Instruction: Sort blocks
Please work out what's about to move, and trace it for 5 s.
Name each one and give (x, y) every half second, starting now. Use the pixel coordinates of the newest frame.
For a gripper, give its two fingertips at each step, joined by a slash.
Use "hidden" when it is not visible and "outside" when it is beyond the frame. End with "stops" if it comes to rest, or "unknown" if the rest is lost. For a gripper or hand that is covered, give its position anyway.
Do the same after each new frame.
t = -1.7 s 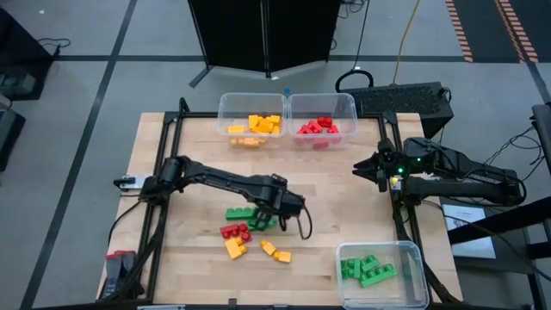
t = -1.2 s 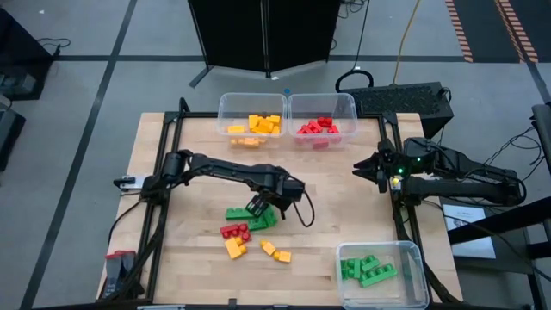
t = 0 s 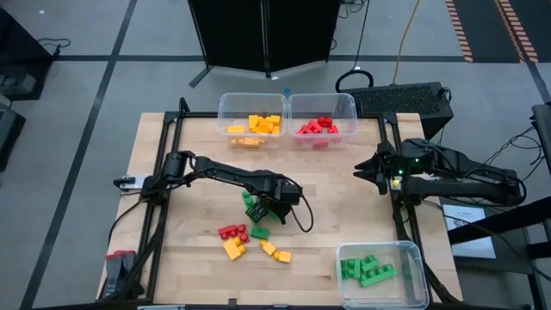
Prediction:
green block: (273, 213) hidden hidden (337, 202) (355, 236) (361, 257) (358, 261) (359, 263) stops
robot's left gripper: (275, 199)/(266, 208) (273, 204)/(267, 211) (280, 201)/(278, 205) (319, 195)/(318, 200) (362, 231)/(361, 237) (364, 256)/(362, 262) (365, 254)/(361, 269) (364, 222)/(361, 241) (292, 238)/(286, 253) (292, 250)/(289, 264) (290, 252)/(288, 265)

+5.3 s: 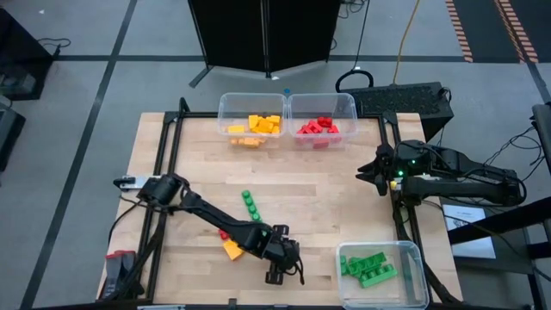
robot's left gripper: (289, 255)/(287, 268) (286, 256)/(285, 268) (291, 256)/(290, 262) (294, 182)/(296, 187) (261, 105)/(264, 108) (243, 109)/(246, 112) (244, 115)/(248, 120) (248, 113)/(251, 120) (255, 165)/(252, 173) (248, 196)/(243, 202) (255, 202)/(249, 207)

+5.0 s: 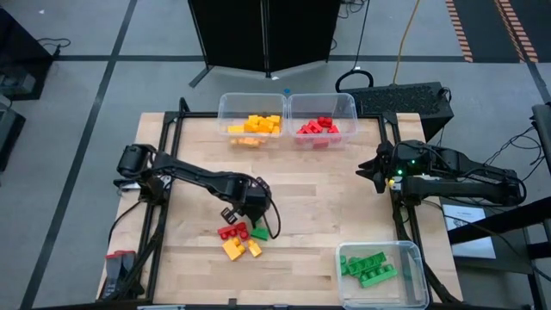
long green block: (251, 207) hidden hidden (307, 198) (327, 216) (351, 238) (359, 248) (355, 252) (352, 256) stops
robot's left gripper: (255, 202)/(249, 207) (261, 208)/(256, 213) (262, 209)/(260, 211) (293, 198)/(292, 201) (347, 188)/(348, 193) (361, 221)/(362, 227) (373, 258)/(372, 263) (370, 258)/(369, 267) (372, 236)/(372, 257) (288, 224)/(289, 242) (269, 237)/(268, 252)

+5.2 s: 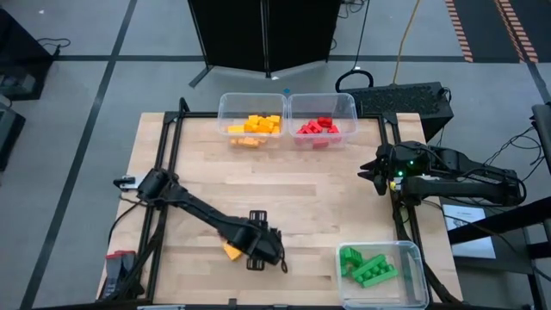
small green block: hidden hidden hidden hidden hidden (362, 237) (364, 246) (373, 256) (388, 256) stops
robot's left gripper: (265, 234)/(265, 248) (268, 227)/(266, 241) (265, 231)/(264, 242) (276, 227)/(276, 234) (338, 209)/(339, 218) (366, 221)/(366, 231) (376, 246)/(375, 256) (373, 253)/(373, 265) (375, 242)/(375, 261) (283, 202)/(288, 221) (223, 222)/(231, 236)

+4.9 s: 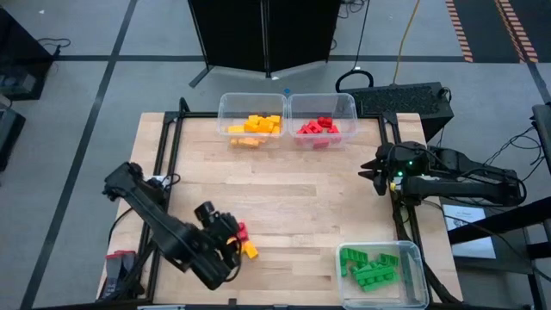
large yellow block: (233, 248) (233, 248) (234, 248) (237, 256) (241, 269) stops
red block: hidden (227, 232) (229, 231) hidden hidden hidden (236, 223) (236, 223) (236, 223) (236, 223) hidden
robot's left gripper: (231, 219)/(239, 235) (219, 222)/(227, 235) (222, 216)/(226, 229) (224, 221)/(227, 233) (226, 222)/(229, 231) (231, 223)/(233, 227) (248, 209)/(248, 209) (238, 213)/(239, 215) (231, 211)/(238, 226) (233, 214)/(239, 227) (235, 216)/(237, 220)

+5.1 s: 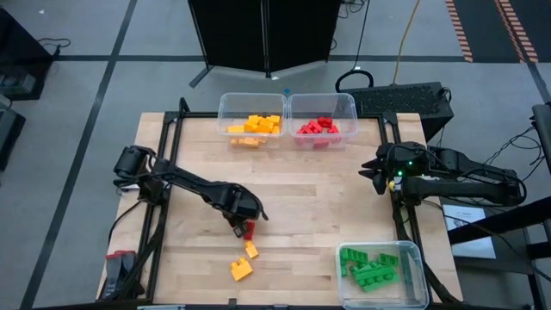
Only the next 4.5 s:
red block: hidden hidden hidden (310, 105) (307, 120) (305, 129) stops
robot's left gripper: (236, 215)/(238, 219) (256, 192)/(259, 196) (301, 113)/(304, 117) (311, 100)/(315, 103) (309, 105)/(318, 112) (301, 113)/(311, 129) (255, 179)/(269, 190) (246, 213)/(261, 222) (233, 223)/(247, 231) (237, 230)/(250, 238)

